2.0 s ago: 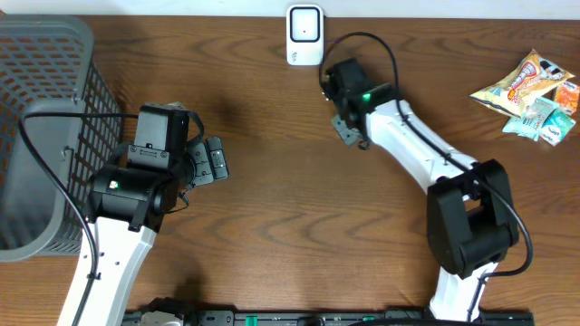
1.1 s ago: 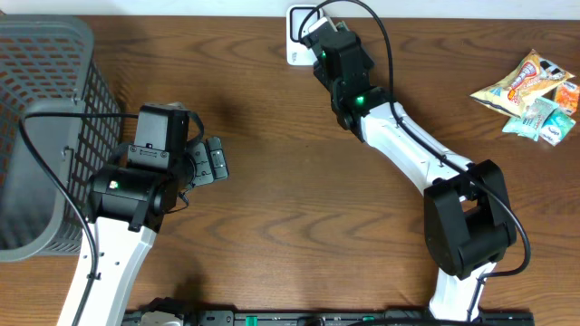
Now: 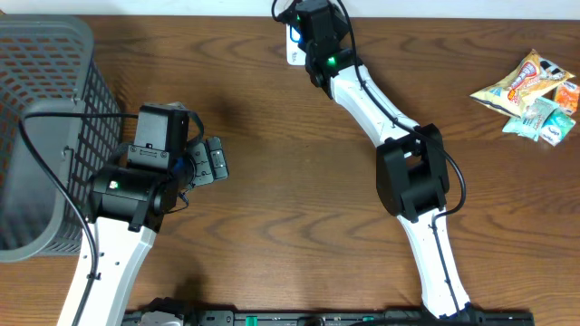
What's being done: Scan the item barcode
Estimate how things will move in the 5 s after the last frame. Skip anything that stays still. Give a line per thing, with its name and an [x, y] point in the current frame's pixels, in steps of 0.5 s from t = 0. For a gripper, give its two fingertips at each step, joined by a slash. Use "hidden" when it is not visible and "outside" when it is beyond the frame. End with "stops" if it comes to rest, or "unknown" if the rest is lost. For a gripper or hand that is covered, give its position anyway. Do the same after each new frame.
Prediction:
robot's right gripper: [320, 25]/[334, 9] [319, 18]/[333, 1] [311, 25]/[324, 8] [365, 37]/[383, 23] [470, 73]/[509, 68] [458, 78]/[501, 80] [449, 49]/[496, 52] [440, 71]/[487, 73] [435, 109]/[488, 101] [438, 195]/[497, 183] [434, 247]/[490, 239]

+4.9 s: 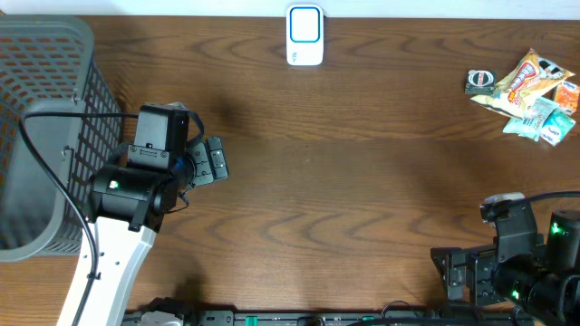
robot's right gripper: [434, 248]/[490, 239] [434, 245]/[490, 242] [434, 241]/[491, 237] [431, 211]/[488, 201] [411, 201]/[463, 185] [404, 195]/[455, 178] [401, 191]/[451, 175] [406, 185]/[456, 173] [406, 189]/[454, 181] [407, 188]/[455, 181] [411, 187]/[460, 182]

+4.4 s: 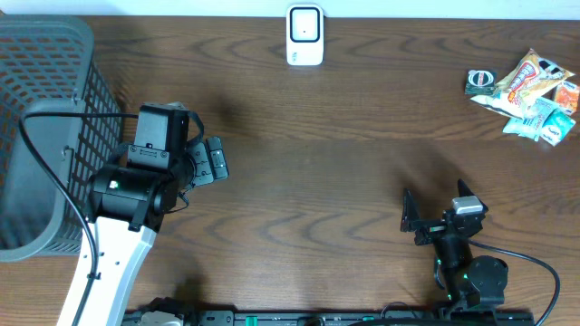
robot's left gripper: [168, 164]/[217, 154] [168, 164]/[217, 154] [168, 164]/[217, 154] [168, 164]/[217, 154] [168, 164]/[217, 154] [168, 164]/[217, 154] [159, 186]/[210, 177] [157, 190]/[209, 183] [193, 174]/[239, 189] [190, 182]/[235, 198] [174, 173]/[222, 187]

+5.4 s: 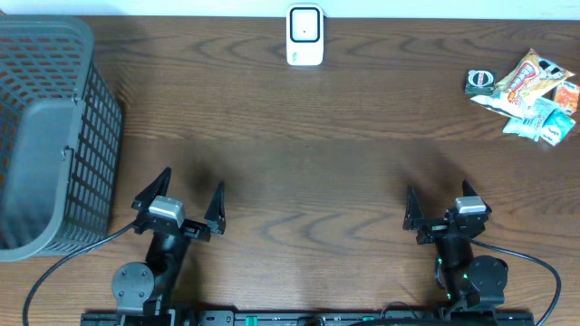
robot's left gripper: [171, 169]/[220, 182] [159, 173]/[208, 180] [159, 183]/[205, 185] [150, 187]/[195, 183] stops

